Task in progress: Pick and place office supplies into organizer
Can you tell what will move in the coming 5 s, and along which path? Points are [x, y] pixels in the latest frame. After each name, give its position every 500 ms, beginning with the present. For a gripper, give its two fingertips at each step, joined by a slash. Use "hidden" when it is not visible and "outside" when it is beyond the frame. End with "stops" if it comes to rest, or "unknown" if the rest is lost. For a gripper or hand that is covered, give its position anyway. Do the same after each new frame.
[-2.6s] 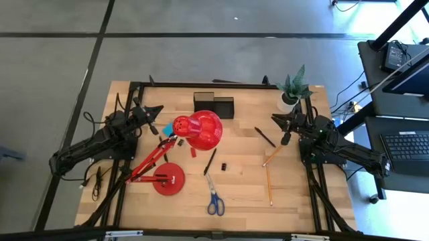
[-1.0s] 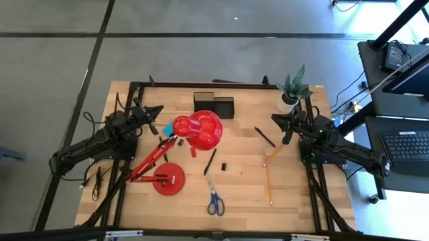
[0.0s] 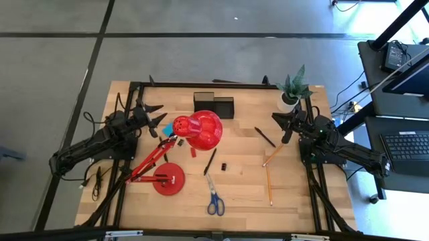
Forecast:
robot's left gripper: [164, 106]/[168, 113] [165, 108]/[168, 114] [171, 109]/[174, 115] [183, 114]/[185, 121] [193, 120]/[194, 128] [195, 126]/[197, 134] [197, 133]/[198, 140] [193, 135]/[195, 142] [191, 139]/[193, 146] [183, 137]/[185, 144] [183, 137]/[185, 144]

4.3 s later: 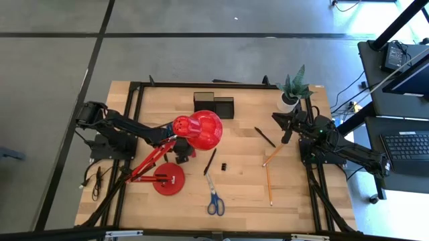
robot's left gripper: [184, 138]/[186, 145] [183, 137]/[185, 144] [181, 138]/[184, 145] [182, 137]/[184, 144] [182, 139]/[183, 143] [183, 139]/[183, 140] [188, 137]/[188, 137] [198, 128]/[198, 128] [206, 115]/[206, 115] [201, 109]/[201, 109] [202, 110]/[202, 110]

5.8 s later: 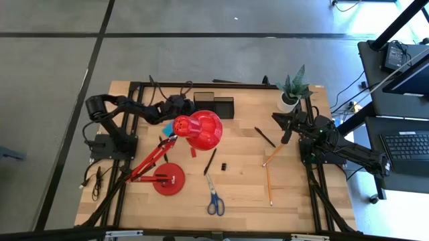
robot's left gripper: [201, 111]/[201, 111] [200, 110]/[200, 110] [200, 109]/[200, 110] [200, 108]/[201, 111] [204, 112]/[205, 115] [211, 128]/[211, 133] [211, 130]/[211, 137] [218, 134]/[217, 141] stops

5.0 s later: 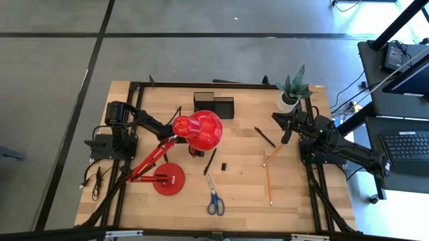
robot's left gripper: [215, 134]/[215, 139] [215, 135]/[215, 138] [215, 135]/[215, 138] [215, 135]/[215, 138] [215, 136]/[215, 136] [214, 129]/[214, 129] [203, 114]/[204, 114] [200, 111]/[200, 111] stops

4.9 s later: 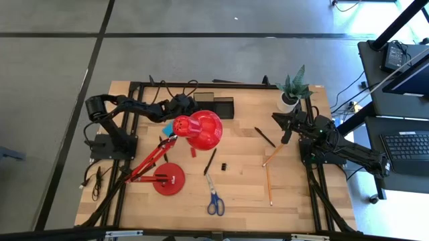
robot's left gripper: [201, 110]/[201, 110] [201, 108]/[202, 110] [207, 114]/[208, 117] [212, 136]/[212, 140] [216, 147]/[216, 150] [224, 150]/[223, 154] [226, 153]/[225, 159] [222, 156]/[221, 162] [222, 151]/[221, 157] [220, 151]/[220, 157] [224, 154]/[223, 160]

